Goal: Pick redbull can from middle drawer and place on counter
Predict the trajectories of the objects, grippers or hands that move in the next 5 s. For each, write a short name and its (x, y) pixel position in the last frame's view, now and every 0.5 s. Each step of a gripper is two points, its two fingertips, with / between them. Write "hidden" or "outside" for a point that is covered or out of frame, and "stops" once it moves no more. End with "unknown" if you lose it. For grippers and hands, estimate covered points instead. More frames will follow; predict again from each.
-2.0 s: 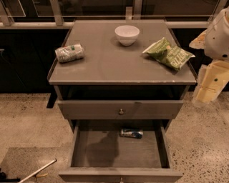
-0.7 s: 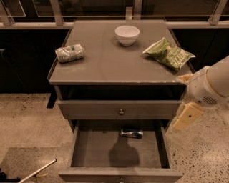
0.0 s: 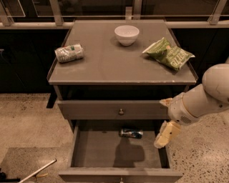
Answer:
robot gripper: (156, 146)/(160, 102) (156, 148)/(161, 104) (154, 153)/(161, 110) (154, 152)/(162, 112) (154, 154)/(162, 114) (154, 156)/(162, 115) (153, 162)/(162, 119) (149, 164)/(160, 123) (146, 163)/(160, 122) (139, 164)/(152, 127) (132, 165)/(145, 131)

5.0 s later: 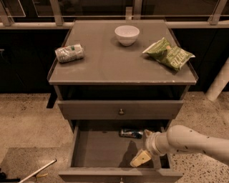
robot gripper: (132, 165)/(145, 131) (130, 161)/(143, 129) (127, 158)/(141, 127) (125, 155)/(139, 126) (123, 152)/(137, 125) (121, 150)/(136, 124) (120, 151)/(135, 126) (120, 150)/(134, 126) (121, 147)/(134, 126) (122, 144)/(133, 126) (123, 141)/(133, 127)

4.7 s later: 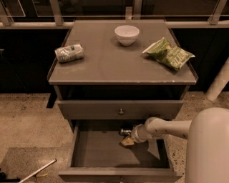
red bull can: (131, 133) (131, 133) (131, 133) (130, 134) (129, 139) (133, 141) (136, 140) (138, 139) (136, 139) (135, 137) (135, 132)
robot gripper: (122, 143)/(133, 126) (123, 141)/(133, 127) (124, 138)/(132, 128) (124, 136)/(131, 128) (125, 140)/(132, 133) (128, 143)/(135, 136) (132, 142)/(137, 135) (135, 142)/(139, 134) (133, 142)/(137, 133) (132, 140)/(136, 131) (133, 137)/(137, 126)

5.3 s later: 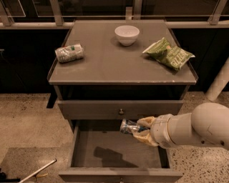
red bull can: (135, 129) (133, 121) (127, 107) (122, 96) (117, 86) (117, 75) (127, 63) (132, 58) (133, 58) (133, 60) (131, 63)
robot gripper: (133, 134)/(137, 122) (131, 127)/(135, 113) (124, 114)/(128, 97) (119, 103)/(122, 87) (113, 93)/(117, 76) (113, 82)/(117, 66) (123, 69)/(127, 54) (130, 65)/(133, 51) (130, 64)/(134, 51) (130, 65)/(133, 53) (129, 68)/(132, 56)

